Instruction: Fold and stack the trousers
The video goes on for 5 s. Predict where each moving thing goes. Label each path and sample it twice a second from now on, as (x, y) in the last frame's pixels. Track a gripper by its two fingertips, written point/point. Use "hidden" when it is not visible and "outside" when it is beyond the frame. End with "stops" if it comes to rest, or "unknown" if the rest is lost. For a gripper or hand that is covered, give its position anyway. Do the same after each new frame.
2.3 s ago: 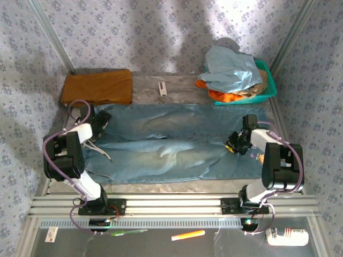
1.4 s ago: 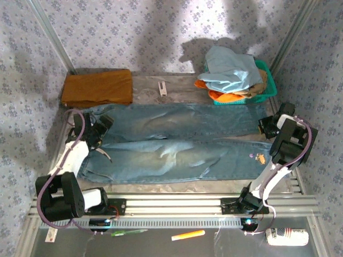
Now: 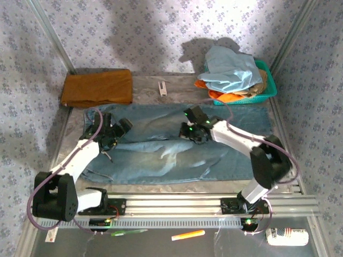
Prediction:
robot's left gripper: (117, 138)/(129, 126) (105, 145)/(116, 130) (109, 135)/(120, 120) (114, 128)/(123, 115) (111, 125)/(120, 111) (78, 139)/(87, 121) (83, 179)/(85, 163) (87, 178)/(88, 171) (89, 168)/(89, 168) (91, 168)/(91, 167) (89, 162)/(89, 161)
robot's right gripper: (182, 135)/(182, 135) (160, 137)/(160, 138) (166, 132)/(166, 132) (198, 120)/(198, 120) (202, 121)/(203, 121) (187, 119)/(190, 119) (197, 139)/(200, 139) (211, 140)/(220, 142) (250, 158)/(258, 171) (252, 171)/(254, 184) (254, 181)/(254, 181)

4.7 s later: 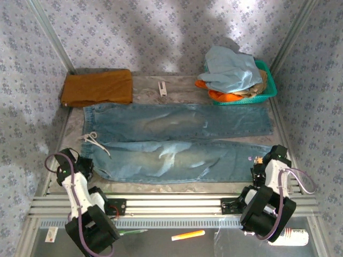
blue denim jeans: (177, 143) (176, 141) (175, 135) (169, 132) (171, 133) (168, 131) (165, 129) (163, 128) (163, 127) (163, 127) (166, 132)
robot's left gripper: (90, 166)/(91, 166) (87, 157)/(87, 157) (84, 147)/(84, 147) (76, 136)/(76, 136) (74, 130)/(74, 130) (74, 121)/(75, 121) (76, 115)/(76, 114) (78, 118)/(82, 109) (92, 122)/(102, 109) (101, 140)/(108, 128) (87, 152)/(90, 138)
robot's right gripper: (253, 176)/(254, 183) (256, 173)/(256, 173) (261, 158)/(261, 158) (267, 149)/(267, 149) (268, 140)/(268, 140) (261, 120)/(261, 120) (250, 108)/(250, 108) (241, 99)/(248, 104) (233, 105)/(242, 110) (215, 124)/(217, 125) (215, 133)/(226, 137)

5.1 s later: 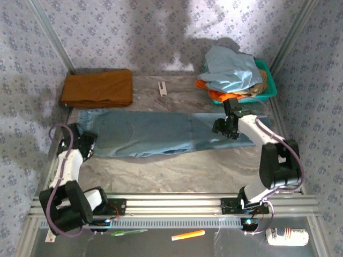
blue denim jeans: (166, 133) (166, 133) (166, 133) (166, 133) (166, 133) (166, 133) (163, 133) (160, 136) stops
robot's left gripper: (90, 150)/(94, 137) (137, 132)/(150, 129) (146, 135)/(159, 133) (145, 137)/(158, 135) (145, 139)/(158, 136) (161, 133)/(171, 131) (158, 138)/(164, 136) (133, 147)/(140, 142) (128, 141)/(140, 135) (130, 143)/(143, 137) (133, 144)/(146, 137)
robot's right gripper: (217, 131)/(229, 135) (258, 134)/(267, 146) (267, 140)/(270, 146) (267, 124)/(267, 124) (271, 135)/(276, 144) (244, 126)/(245, 126) (233, 133)/(235, 134) (229, 138)/(233, 142) (257, 122)/(269, 133) (257, 130)/(270, 141) (255, 133)/(267, 144)

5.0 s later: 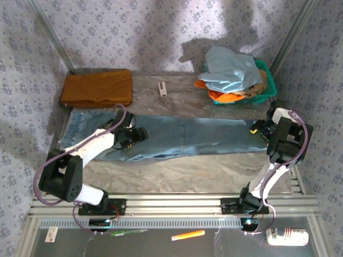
blue denim jeans: (159, 137) (160, 137) (160, 137) (154, 137) (142, 137) (138, 137) (137, 137) (137, 137) (137, 137) (152, 138) (185, 137)
robot's left gripper: (133, 144)/(146, 137) (134, 141)/(146, 134) (132, 140)/(144, 133) (119, 137)/(131, 129) (116, 140)/(127, 132) (117, 143)/(129, 134) (118, 143)/(130, 134) (140, 137)/(151, 133) (136, 134)/(147, 129) (124, 131)/(135, 125) (116, 139)/(127, 132)
robot's right gripper: (255, 133)/(267, 144) (259, 137)/(265, 142) (260, 139)/(261, 139) (243, 126)/(244, 127) (199, 122)/(200, 122) (172, 126)/(173, 126) (155, 127)/(168, 129) (208, 131)/(220, 135) (205, 140)/(210, 142) (224, 139)/(225, 139) (263, 122)/(263, 122)

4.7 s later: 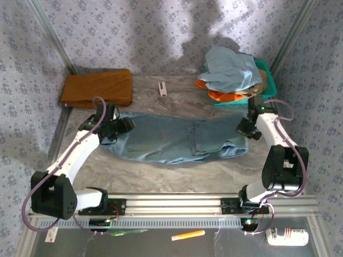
blue denim jeans: (175, 138) (191, 136) (176, 135) (173, 136) (170, 136) (168, 136) (167, 138) stops
robot's left gripper: (120, 133)/(131, 126) (115, 141)/(125, 135) (120, 145)/(126, 142) (124, 145)/(128, 142) (115, 146)/(126, 139) (123, 127)/(134, 121) (142, 144)/(150, 141) (136, 143)/(144, 139) (130, 123)/(141, 119) (136, 121)/(143, 118) (141, 127)/(153, 124)
robot's right gripper: (245, 135)/(245, 135) (250, 117)/(250, 117) (194, 114)/(194, 114) (151, 121)/(152, 121) (129, 130)/(141, 131) (182, 114)/(183, 114) (197, 146)/(197, 146) (193, 152)/(193, 152) (193, 118)/(193, 118) (189, 120)/(189, 120) (186, 138)/(186, 138)

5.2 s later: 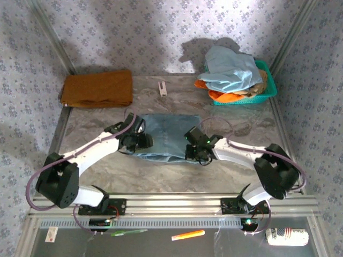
folded brown trousers: (98, 88) (98, 88) (98, 88) (98, 88) (100, 92) (120, 97) stops
robot's left gripper: (140, 146)/(150, 143) (136, 153)/(143, 150) (114, 129)/(128, 121) (113, 96)/(121, 91) (119, 101)/(125, 96) (140, 105)/(148, 98) (117, 109)/(131, 99) (125, 146)/(138, 136) (130, 145)/(137, 139) (136, 141)/(138, 139) (134, 142)/(137, 140)
robot's right gripper: (190, 156)/(191, 156) (193, 151)/(193, 151) (197, 137)/(201, 138) (198, 130)/(205, 132) (202, 130)/(208, 132) (202, 130)/(210, 132) (200, 131)/(214, 133) (199, 131)/(213, 132) (201, 132)/(212, 134) (201, 135)/(205, 137) (198, 133)/(207, 136)

